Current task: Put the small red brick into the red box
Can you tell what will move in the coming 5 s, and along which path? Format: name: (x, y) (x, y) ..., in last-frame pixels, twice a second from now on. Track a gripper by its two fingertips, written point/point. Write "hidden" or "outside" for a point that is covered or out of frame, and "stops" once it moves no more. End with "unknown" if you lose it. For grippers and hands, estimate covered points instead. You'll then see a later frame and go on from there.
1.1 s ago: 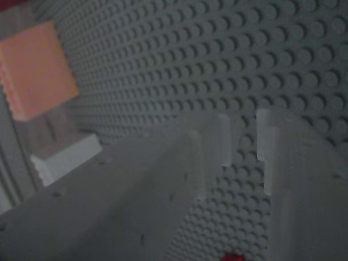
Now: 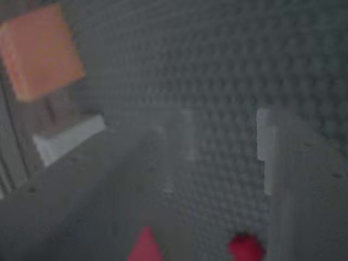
small red brick: (246, 250) (212, 171) (199, 134) (201, 125) (206, 124) (213, 127) (220, 131) (222, 132) (222, 132) (230, 115) (272, 29)
gripper: (199, 124)/(260, 125) (155, 121)/(260, 125) (134, 120)/(260, 125) (129, 120)/(260, 125) (140, 120)/(260, 125) (160, 121)/(260, 125) (181, 122)/(260, 125) (185, 122)/(260, 125) (185, 122)/(260, 125) (180, 122)/(260, 125) (156, 121)/(260, 125)

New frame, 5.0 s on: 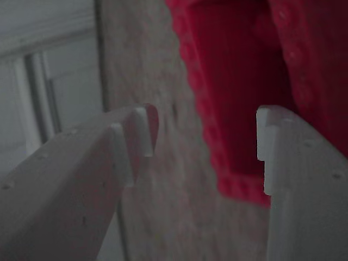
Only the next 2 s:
gripper: (156, 121)/(260, 125) (190, 124)/(260, 125) (224, 127)/(260, 125) (238, 128)/(260, 125) (238, 128)/(260, 125)

